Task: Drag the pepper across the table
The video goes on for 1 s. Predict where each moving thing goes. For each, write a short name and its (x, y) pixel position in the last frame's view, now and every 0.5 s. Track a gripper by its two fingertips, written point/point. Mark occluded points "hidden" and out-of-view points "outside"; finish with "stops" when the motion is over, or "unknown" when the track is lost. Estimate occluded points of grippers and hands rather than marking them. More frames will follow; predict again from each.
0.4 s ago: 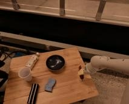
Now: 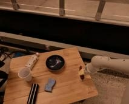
red pepper: (82, 73) (82, 73) (80, 76)
robot's right gripper: (81, 74)/(85, 74) (76, 74)/(87, 73) (77, 73)/(84, 73)

